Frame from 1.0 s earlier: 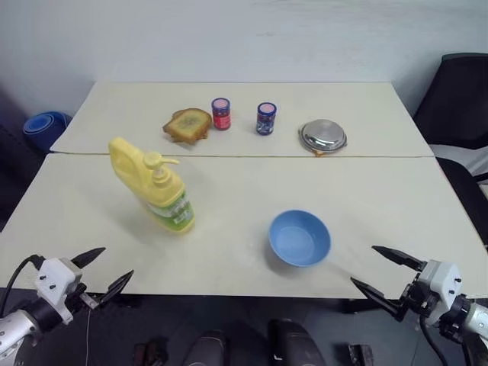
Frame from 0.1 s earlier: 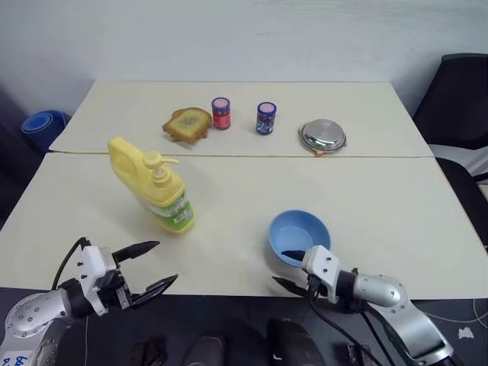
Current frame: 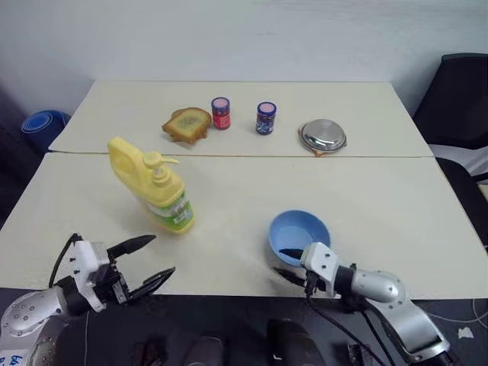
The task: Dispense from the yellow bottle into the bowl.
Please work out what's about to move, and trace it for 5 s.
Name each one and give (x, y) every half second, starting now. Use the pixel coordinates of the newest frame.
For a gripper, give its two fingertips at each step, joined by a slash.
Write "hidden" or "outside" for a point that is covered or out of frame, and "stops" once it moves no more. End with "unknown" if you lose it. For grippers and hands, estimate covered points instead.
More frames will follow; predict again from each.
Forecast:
blue bowl: (299, 239) (295, 233) (291, 226) (285, 221) (292, 223) (292, 218) (250, 196) (209, 173) (194, 166) (191, 169) (188, 172)
left gripper: (156, 236)/(175, 268) (164, 238)/(180, 273) (171, 241)/(185, 279) (178, 237)/(190, 274) (180, 239)/(191, 276) (181, 241)/(194, 278) (170, 188)/(178, 210) (159, 136)/(162, 142) (158, 130)/(160, 133) (160, 136)/(162, 139) (162, 142)/(163, 145)
right gripper: (278, 250)/(272, 268) (296, 245)/(289, 269) (315, 240)/(306, 271) (332, 235)/(322, 270) (283, 231)/(278, 265) (281, 236)/(277, 242) (247, 216)/(244, 225) (212, 197)/(210, 209) (198, 190)/(197, 203) (196, 191)/(194, 205) (193, 193)/(191, 207)

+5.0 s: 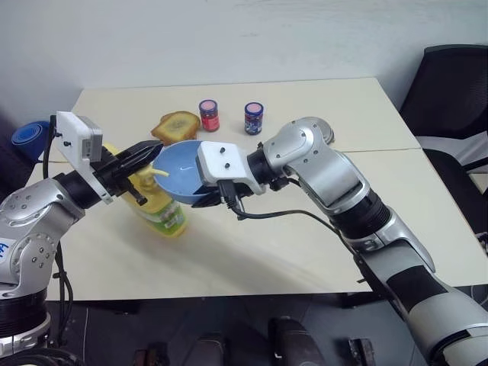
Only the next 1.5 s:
blue bowl: (188, 172) (227, 178) (276, 185) (326, 191)
left gripper: (162, 142)/(163, 145) (158, 170)/(164, 180) (152, 203)/(165, 224) (146, 237)/(165, 267)
right gripper: (193, 193)/(191, 207) (229, 196)/(226, 212) (274, 199)/(270, 218) (319, 201)/(313, 225)

